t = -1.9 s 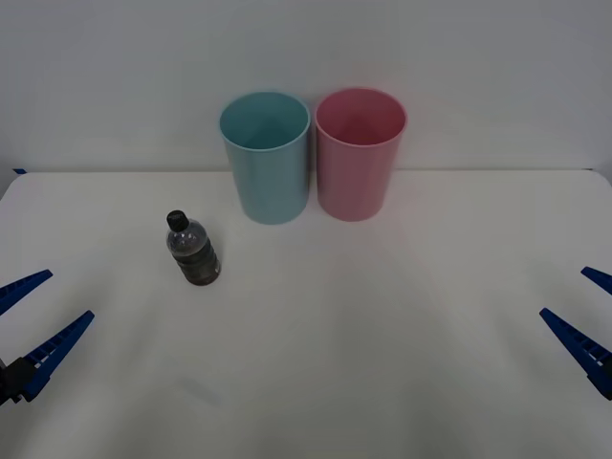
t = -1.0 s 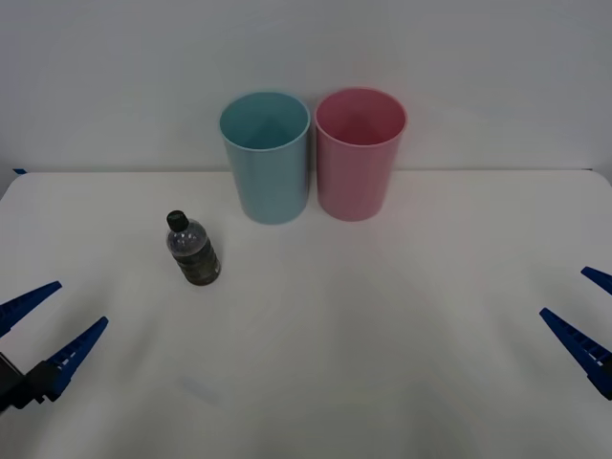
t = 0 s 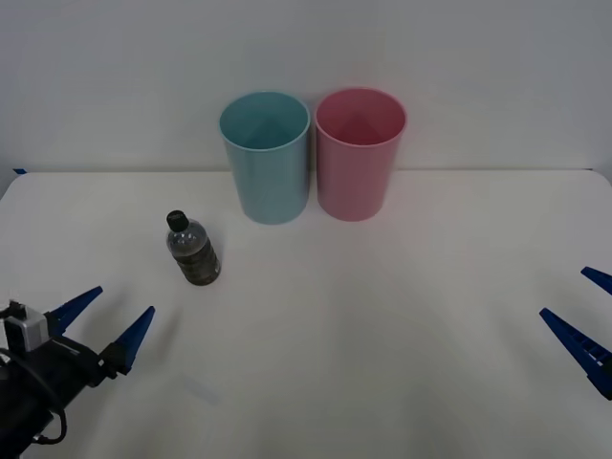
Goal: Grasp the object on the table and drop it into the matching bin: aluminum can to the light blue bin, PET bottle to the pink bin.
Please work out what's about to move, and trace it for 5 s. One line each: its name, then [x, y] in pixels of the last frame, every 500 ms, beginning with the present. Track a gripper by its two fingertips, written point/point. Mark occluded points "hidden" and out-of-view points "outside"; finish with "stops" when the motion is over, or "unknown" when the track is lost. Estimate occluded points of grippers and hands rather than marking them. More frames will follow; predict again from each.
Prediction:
PET bottle with black cap: [193, 250] [193, 250] [193, 250] [193, 250] [193, 250] [192, 249] [190, 247] [188, 246] [168, 218] [141, 174] [152, 122]
robot's left gripper: [148, 309]/[99, 292] [171, 289]/[121, 277] [190, 276]/[142, 264] [203, 263]/[156, 253] [210, 252]/[164, 242] [217, 245]/[172, 236] [202, 241]/[189, 239] [201, 239]/[190, 236] [188, 213]/[177, 210] [159, 170]/[149, 167] [150, 104]/[141, 104]

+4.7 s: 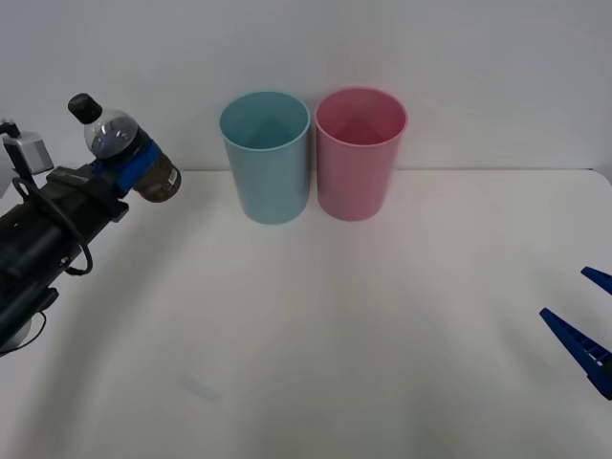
PET bottle with black cap: [127, 150] [174, 98] [225, 50] [292, 35] [346, 32] [375, 37] [367, 116] [360, 164] stops
robot's left gripper: [146, 141]/[136, 140] [170, 70]/[161, 70] [243, 36]/[234, 36] [311, 24]/[301, 23] [366, 24]/[355, 21] [392, 32]/[380, 29] [409, 37]/[365, 27] [390, 39]/[340, 29] [345, 53]/[298, 43] [272, 77]/[229, 65] [181, 116]/[138, 103]

